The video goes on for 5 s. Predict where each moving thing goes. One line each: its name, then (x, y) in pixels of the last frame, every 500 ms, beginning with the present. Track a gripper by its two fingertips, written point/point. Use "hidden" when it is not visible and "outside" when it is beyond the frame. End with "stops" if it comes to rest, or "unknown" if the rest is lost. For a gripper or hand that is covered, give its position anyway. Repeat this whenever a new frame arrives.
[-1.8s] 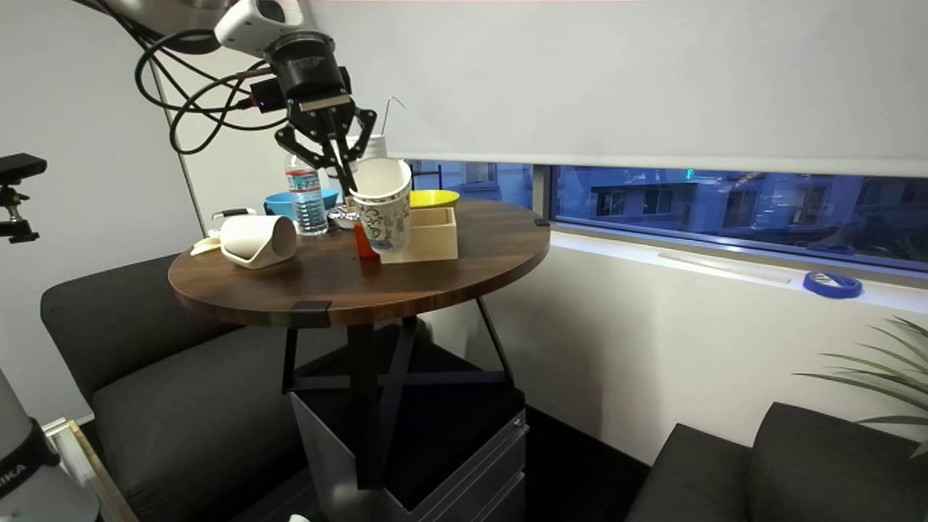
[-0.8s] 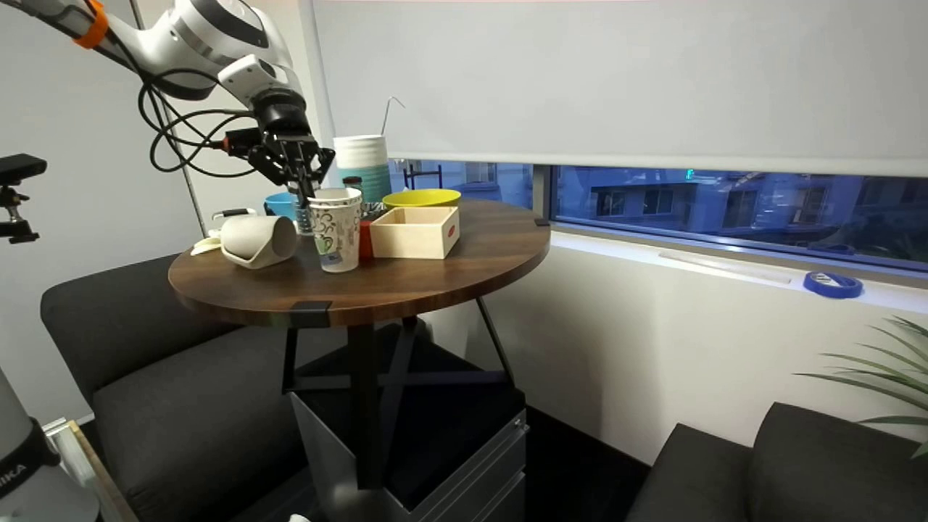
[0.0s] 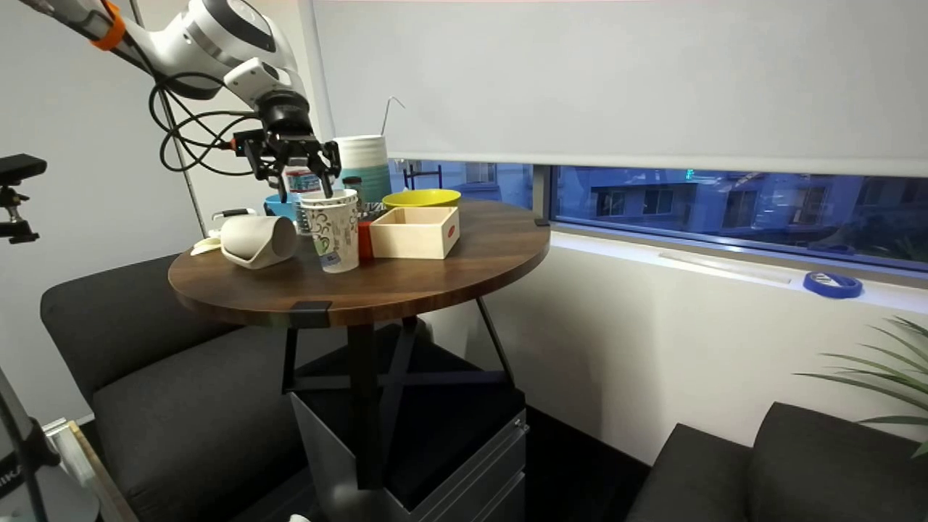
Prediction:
gripper: (286, 198)/(327, 196) (278, 185)/(336, 181) (269, 171)/(326, 164) (245, 192)/(301, 186) (243, 201)/(297, 196) (237, 212)/(292, 211) (238, 224)/(294, 227) (237, 227)/(291, 234) (246, 235)/(285, 242) (262, 242)/(274, 244) (260, 240)/(280, 244)

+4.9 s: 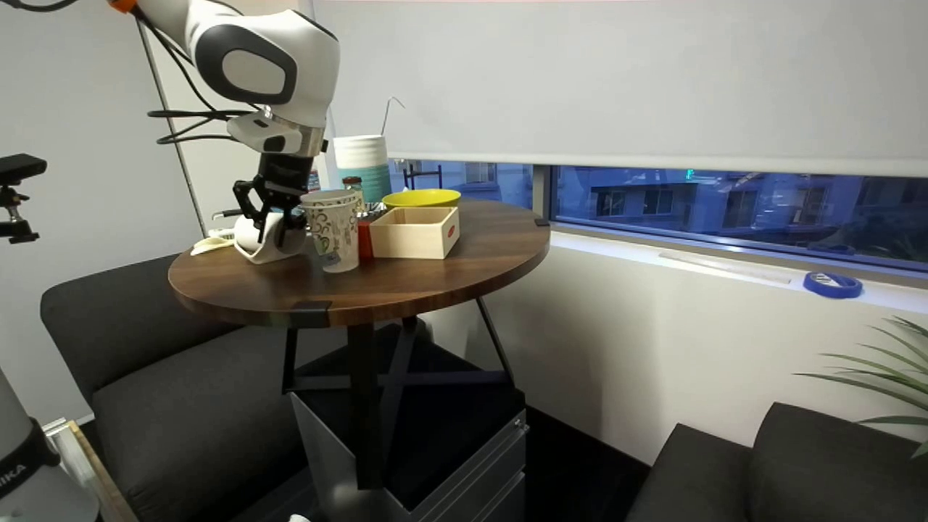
gripper: (261, 241)/(278, 244) (257, 232)/(301, 238) (259, 232)/(299, 239) (272, 241)/(286, 244) (275, 240)/(286, 242) (275, 227)/(281, 228) (273, 222)/(279, 223) (272, 215)/(278, 215) (272, 209)/(278, 208) (272, 205)/(278, 204) (261, 205)/(285, 199)

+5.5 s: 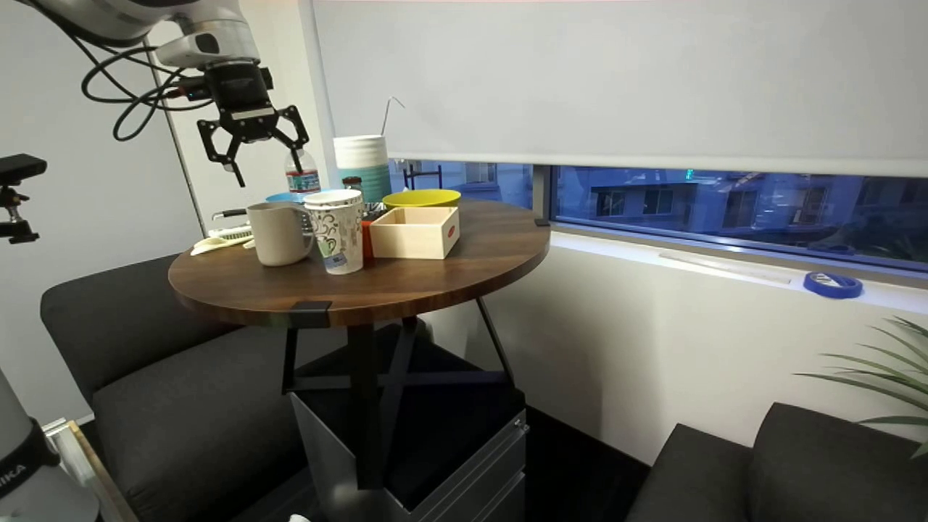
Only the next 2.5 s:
gripper: (246, 186)/(297, 174) (241, 153)/(298, 139) (220, 130)/(278, 120) (229, 115)/(274, 109) (249, 112)/(273, 111) (266, 111)/(274, 115)

